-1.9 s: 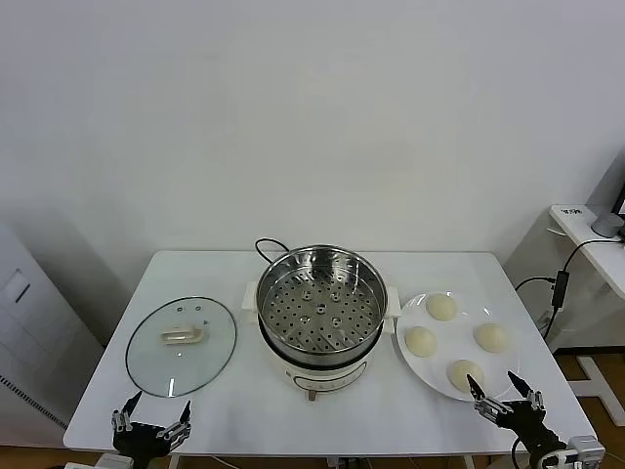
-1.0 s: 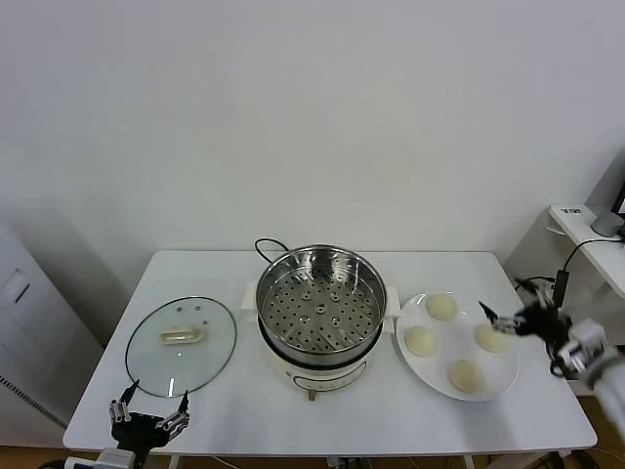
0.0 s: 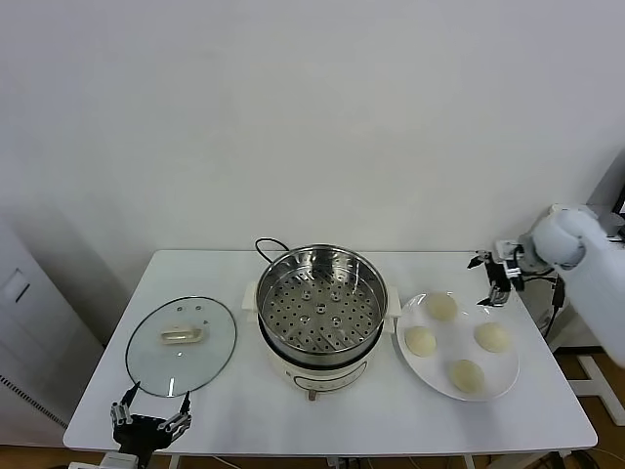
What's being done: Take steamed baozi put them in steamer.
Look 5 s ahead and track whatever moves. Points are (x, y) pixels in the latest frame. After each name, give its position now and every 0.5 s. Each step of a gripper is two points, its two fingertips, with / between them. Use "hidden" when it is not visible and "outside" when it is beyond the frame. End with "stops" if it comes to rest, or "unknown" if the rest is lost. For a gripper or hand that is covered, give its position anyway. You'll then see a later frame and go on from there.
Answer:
white baozi: (441, 306) (441, 306) (441, 306) (441, 306) (441, 306) (436, 283) (406, 247) (353, 235) (326, 253) (317, 269) (316, 275)
robot's left gripper: (140, 387)/(186, 394) (139, 389)/(186, 395) (139, 387)/(186, 393) (139, 386)/(186, 393) (140, 388)/(186, 394) (145, 381)/(192, 389) (149, 374)/(195, 381) stops
robot's right gripper: (466, 278)/(473, 312) (452, 292)/(459, 324) (445, 293)/(450, 325) (445, 292)/(450, 323) (445, 299)/(448, 317) (443, 274)/(445, 290) (392, 225)/(399, 244) (331, 235)/(350, 248) (314, 256)/(336, 263) (307, 271)/(329, 277) (306, 275)/(336, 282)

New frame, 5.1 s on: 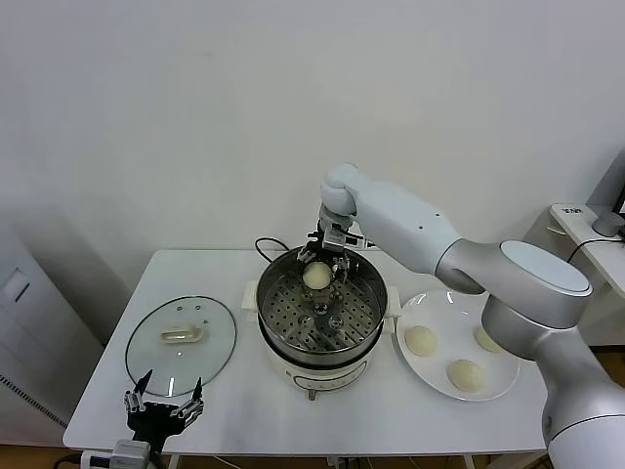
white baozi: (420, 341) (420, 341) (420, 341) (420, 341) (420, 341) (420, 341) (420, 341) (420, 341) (420, 340) (429, 301) (403, 263)
robot's left gripper: (152, 374)/(198, 380) (156, 374)/(202, 380) (157, 375)/(203, 381) (158, 379)/(203, 385) (156, 385)/(202, 391) (157, 388)/(202, 394) (157, 390)/(202, 395) (158, 390)/(202, 396) (159, 390)/(203, 396) (161, 383)/(205, 389) (159, 370)/(204, 376)
robot's right gripper: (305, 273)/(339, 281) (319, 242)/(354, 258) (402, 218)/(417, 252) (437, 270)/(446, 306) (426, 308)/(434, 343) (420, 323)/(429, 356) (416, 325)/(424, 358) (416, 326)/(424, 360) (421, 330)/(426, 352) (433, 297)/(437, 315) (402, 246)/(406, 265)

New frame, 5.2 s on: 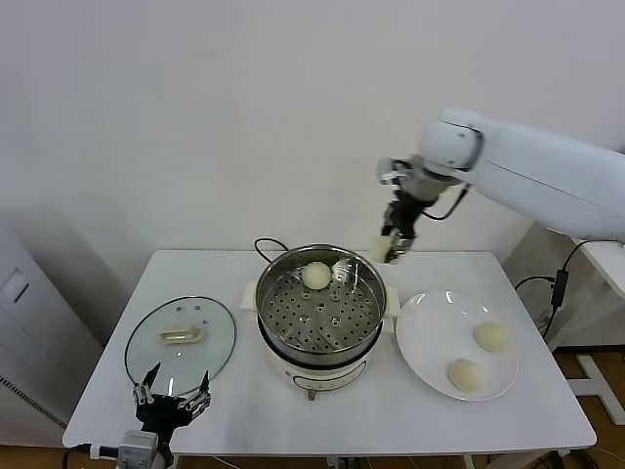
white baozi: (384, 248) (345, 272) (306, 296) (283, 311) stops
robot's left gripper: (160, 368)/(205, 373) (164, 363)/(209, 369) (166, 362)/(211, 368) (165, 362)/(210, 368) (169, 365)/(214, 371) (172, 370)/(217, 376) (175, 374)/(219, 380) (176, 379)/(220, 385) stops
robot's right gripper: (373, 245)/(376, 264) (315, 275)/(318, 293) (288, 301)/(290, 320) (288, 290)/(291, 324) (367, 239)/(375, 274) (462, 265)/(477, 303) (458, 315)/(475, 353) (465, 337)/(480, 375) (467, 353)/(480, 390) (464, 359)/(477, 396) (462, 359)/(474, 394)

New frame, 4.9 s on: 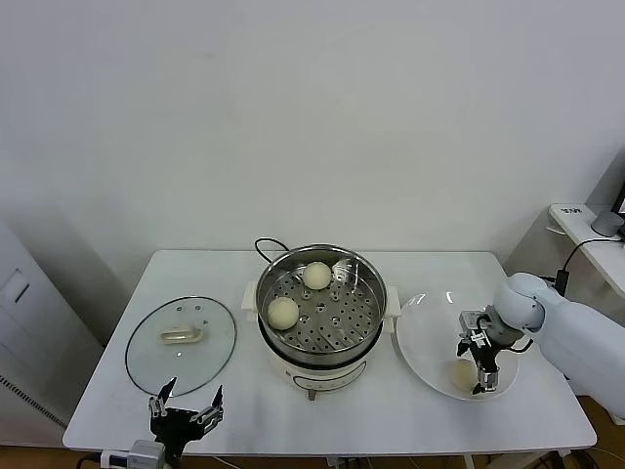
white baozi: (466, 375) (467, 375) (455, 327) (406, 269) (352, 277) (328, 323) (324, 335) stops
robot's left gripper: (176, 382)/(219, 388) (177, 381)/(220, 387) (177, 375)/(220, 380) (170, 368)/(214, 373) (173, 364)/(217, 370) (172, 363)/(217, 368) (175, 363)/(219, 368) (176, 364)/(221, 370) (176, 362)/(220, 368) (174, 373)/(218, 377) (167, 386)/(212, 389)
robot's right gripper: (463, 357)/(475, 394) (466, 365)/(473, 388) (461, 316)/(467, 336) (391, 247)/(402, 265) (328, 282)/(350, 290) (318, 329)/(341, 326) (312, 343)/(338, 337) (319, 317)/(360, 319) (401, 232)/(431, 262) (461, 248)/(478, 281) (477, 290)/(490, 322)

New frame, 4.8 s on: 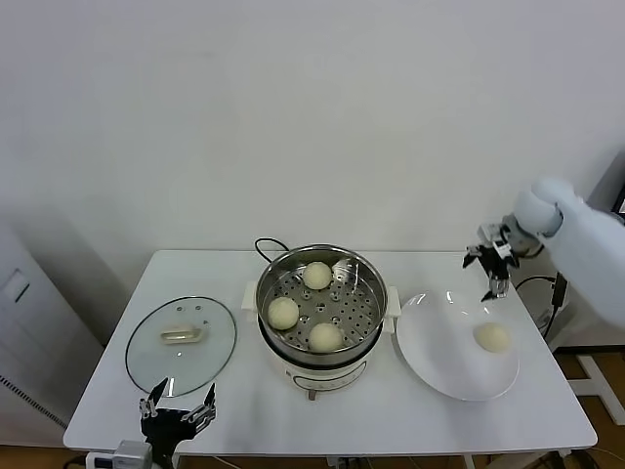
white baozi: (492, 337) (492, 337) (492, 337) (492, 337) (476, 326) (436, 298) (396, 269) (379, 273) (368, 284) (358, 295) (356, 298)
robot's left gripper: (168, 382)/(212, 386) (168, 389)/(212, 392) (168, 392)/(211, 395) (168, 393)/(212, 396) (169, 393)/(213, 396) (175, 382)/(218, 386) (174, 370)/(218, 374) (177, 363)/(221, 368) stops
robot's right gripper: (471, 273)/(485, 306) (482, 306)/(495, 338) (484, 319)/(498, 351) (487, 324)/(501, 356) (488, 328)/(497, 348) (471, 282)/(477, 303) (400, 259)/(404, 280) (361, 271)/(363, 292) (356, 286)/(357, 307) (359, 289)/(361, 313) (357, 272)/(358, 306)

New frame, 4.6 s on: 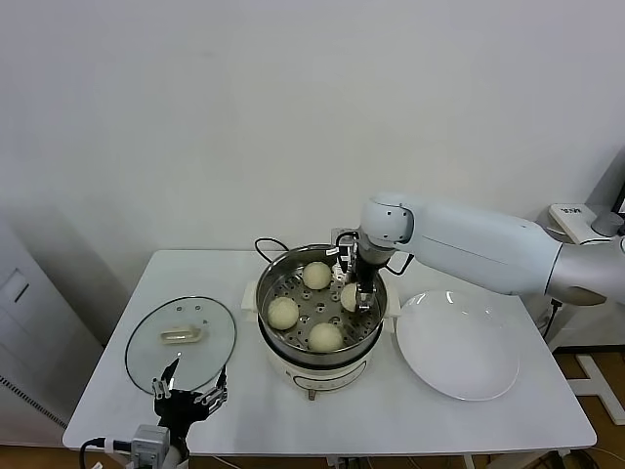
robot's left gripper: (178, 363)/(223, 368) (172, 360)/(217, 364) (170, 349)/(214, 350) (163, 332)/(207, 335) (136, 308)/(171, 324) (147, 307)/(159, 332) (157, 314)/(169, 340) (161, 312)/(171, 337) (164, 305)/(172, 330) (164, 299)/(172, 323) (166, 292)/(174, 316)
robot's right gripper: (359, 286)/(361, 313) (355, 266)/(355, 300) (344, 212)/(330, 246) (411, 221)/(381, 233) (458, 283)/(428, 283) (471, 304)/(441, 301) (474, 314)/(444, 309) (475, 321)/(445, 317) (472, 328)/(442, 324) (467, 333)/(438, 328) (466, 335)/(436, 330)

